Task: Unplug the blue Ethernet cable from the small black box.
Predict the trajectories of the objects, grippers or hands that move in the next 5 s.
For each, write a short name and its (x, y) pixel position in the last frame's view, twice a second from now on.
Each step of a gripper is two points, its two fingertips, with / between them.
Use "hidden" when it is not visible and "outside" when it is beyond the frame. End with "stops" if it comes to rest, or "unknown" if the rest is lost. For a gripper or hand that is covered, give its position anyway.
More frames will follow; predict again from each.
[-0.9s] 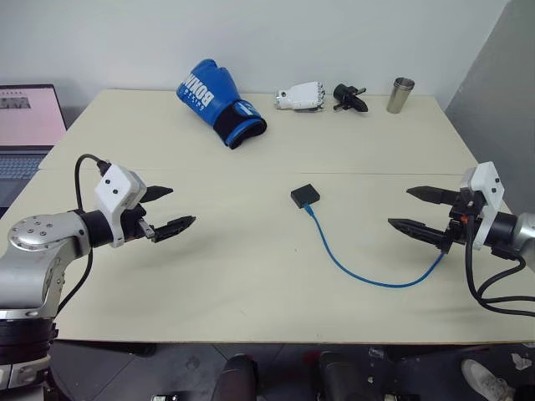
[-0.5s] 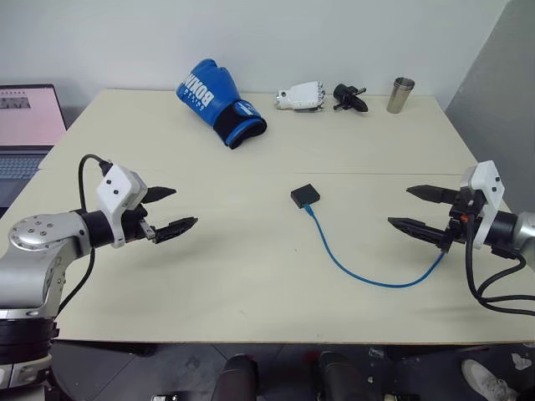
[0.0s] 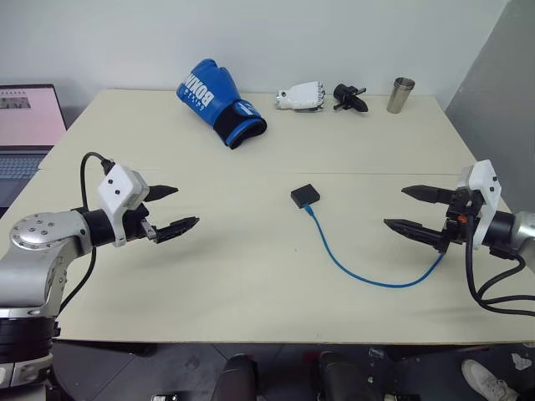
small black box: (305, 195) (305, 195) (305, 195) (304, 195) (272, 200) (248, 201) (244, 205) (244, 209) (244, 214) (251, 203) (251, 200)
blue Ethernet cable: (380, 256) (380, 256) (380, 256) (380, 256) (376, 247) (368, 238) (365, 239) (363, 241) (362, 244) (362, 240) (361, 239)
left gripper: (178, 190)/(200, 219) (219, 207)/(229, 243) (223, 206)/(232, 242) (227, 205)/(238, 238) (232, 205)/(240, 223) (243, 206)/(248, 218) (248, 211)/(252, 220) (251, 216)/(254, 224) (253, 221)/(256, 227) (260, 213)/(263, 221) (260, 211)/(263, 219)
right gripper: (401, 190)/(384, 221) (339, 199)/(314, 217) (323, 207)/(305, 218) (314, 210)/(306, 215) (292, 208)/(290, 213) (274, 205)/(274, 212) (272, 200)/(272, 214) (274, 194)/(273, 215) (276, 188)/(274, 217) (273, 202)/(268, 222) (270, 205)/(265, 221)

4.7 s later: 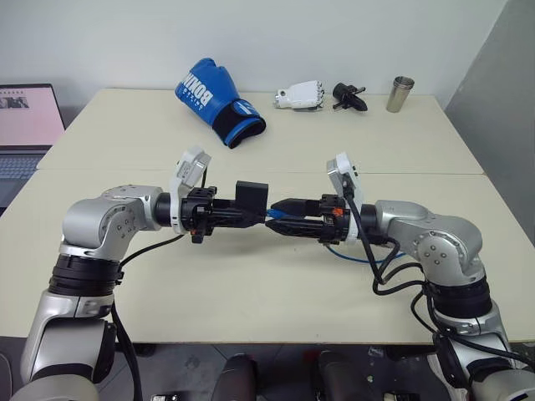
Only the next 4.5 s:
small black box: (252, 201) (250, 200) (249, 199) (249, 199) (246, 196) (234, 187) (233, 181) (215, 177) (186, 190) (184, 201)
blue Ethernet cable: (362, 240) (361, 238) (360, 237) (359, 238) (360, 240) (369, 244) (386, 234) stops
left gripper: (261, 212)/(263, 220) (260, 211)/(262, 218) (259, 210)/(262, 217) (259, 210)/(262, 217) (256, 207)/(259, 214) (245, 197)/(247, 203) (244, 189)/(246, 196) (222, 181)/(227, 187) (191, 190)/(200, 194) (191, 200)/(201, 203)
right gripper: (270, 206)/(265, 223) (270, 205)/(265, 219) (270, 204)/(264, 215) (267, 205)/(265, 210) (270, 206)/(268, 211) (291, 203)/(289, 207) (331, 171)/(324, 177) (317, 173)/(300, 194) (291, 186)/(277, 219) (290, 187)/(278, 221)

